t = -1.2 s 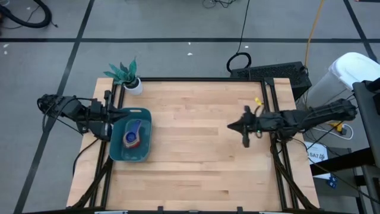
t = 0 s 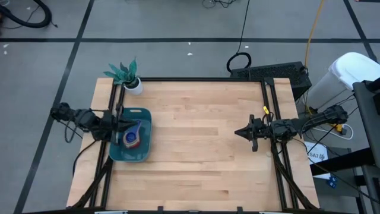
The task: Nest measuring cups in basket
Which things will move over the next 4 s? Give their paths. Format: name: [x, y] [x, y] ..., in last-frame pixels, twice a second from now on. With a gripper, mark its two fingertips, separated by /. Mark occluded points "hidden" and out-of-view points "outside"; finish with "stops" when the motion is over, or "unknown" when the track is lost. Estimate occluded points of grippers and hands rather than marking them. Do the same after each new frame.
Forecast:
robot's left gripper: [138, 123]/[138, 123] [146, 126]/[146, 126] stops

